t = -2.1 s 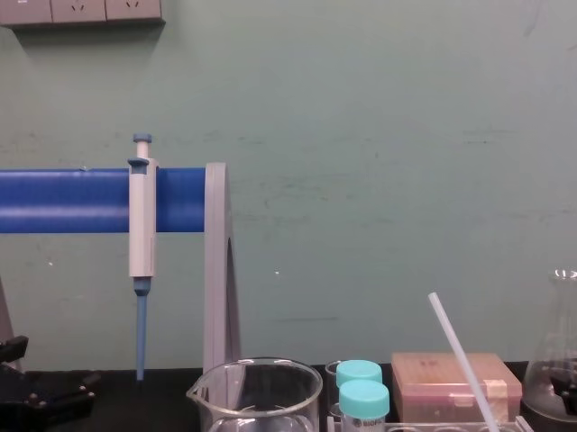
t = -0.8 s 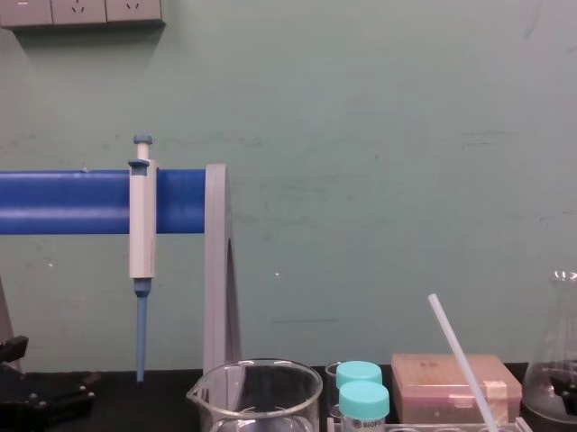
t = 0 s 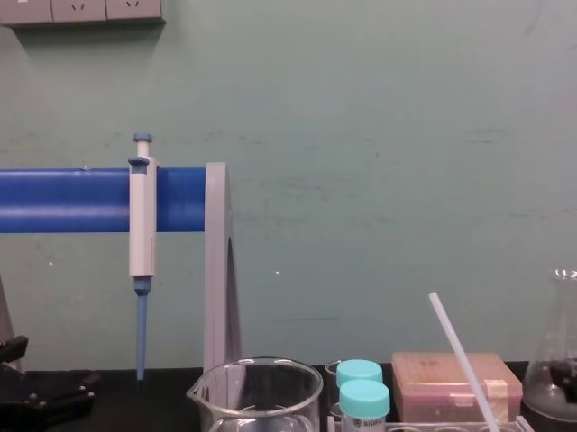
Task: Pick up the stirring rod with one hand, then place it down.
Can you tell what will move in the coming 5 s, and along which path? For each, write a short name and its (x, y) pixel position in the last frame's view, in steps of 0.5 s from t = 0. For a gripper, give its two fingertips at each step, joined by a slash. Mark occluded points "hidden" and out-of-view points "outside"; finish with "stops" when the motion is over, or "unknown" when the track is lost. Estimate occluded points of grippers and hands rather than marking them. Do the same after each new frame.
white stirring rod: (482, 404) (482, 404) (482, 404) (482, 404) (482, 404) (482, 404) (482, 404) (481, 398) (478, 384) (483, 352) (492, 290)
right gripper: (568, 391)/(552, 370) (531, 344)/(573, 323) (454, 345)/(502, 322) (417, 351)/(470, 329) (413, 361)/(466, 338) (418, 363)/(465, 342) (428, 358)/(457, 344) (438, 348)/(453, 341) (439, 332)/(452, 326) (450, 297)/(464, 291) (467, 232)/(480, 228)

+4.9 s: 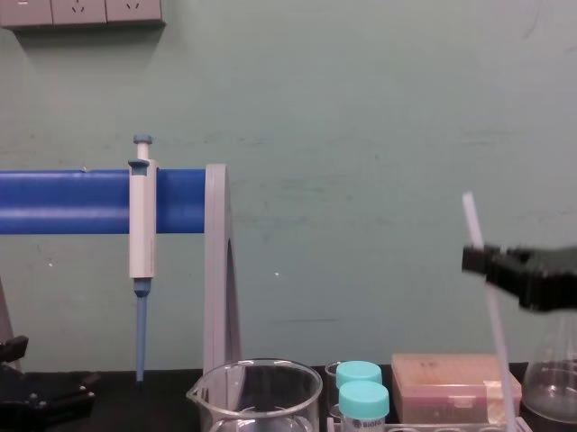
white stirring rod: (493, 316) (486, 187) (469, 171) (465, 175) (463, 178) (464, 180) (464, 181) (464, 183) (463, 184) (461, 188) (479, 224)
right gripper: (466, 259)/(480, 255) (470, 125)/(483, 123) (452, 109)/(467, 109) (448, 112)/(462, 111) (447, 116)/(462, 115) (448, 117)/(462, 117) (448, 119)/(462, 118) (447, 120)/(461, 120) (446, 121)/(460, 120) (444, 125)/(458, 124) (459, 158)/(474, 157)

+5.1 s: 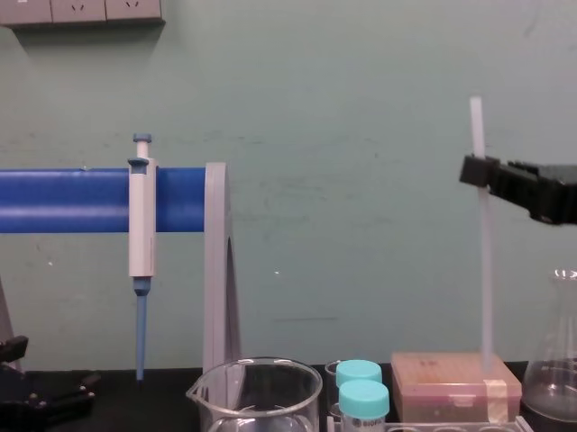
white stirring rod: (485, 236) (507, 295) (508, 328) (505, 353) (502, 377) (500, 397) (504, 397) (497, 399) (474, 406) stops
right gripper: (464, 169)/(480, 167) (485, 225)/(500, 221) (486, 259)/(501, 256) (482, 287)/(498, 283) (479, 315)/(494, 310) (476, 338)/(491, 332) (475, 341)/(491, 335) (470, 345)/(488, 334) (458, 350)/(482, 328) (504, 317)/(562, 300) (547, 387)/(575, 373)

